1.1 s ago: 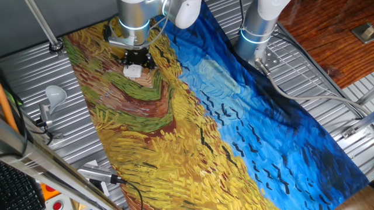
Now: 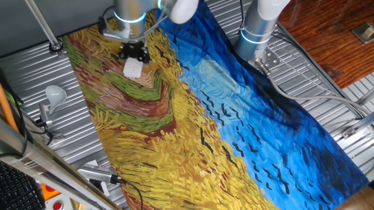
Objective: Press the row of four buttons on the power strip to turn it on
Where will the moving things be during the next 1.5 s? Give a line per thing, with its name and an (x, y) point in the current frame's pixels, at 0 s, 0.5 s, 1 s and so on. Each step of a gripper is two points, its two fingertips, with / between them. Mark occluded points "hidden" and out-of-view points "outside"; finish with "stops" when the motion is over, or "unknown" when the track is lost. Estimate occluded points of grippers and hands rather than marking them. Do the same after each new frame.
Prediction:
robot gripper: (133, 59)/(136, 59) (132, 59)/(135, 60) (134, 62)/(137, 64) (139, 72)/(141, 74)

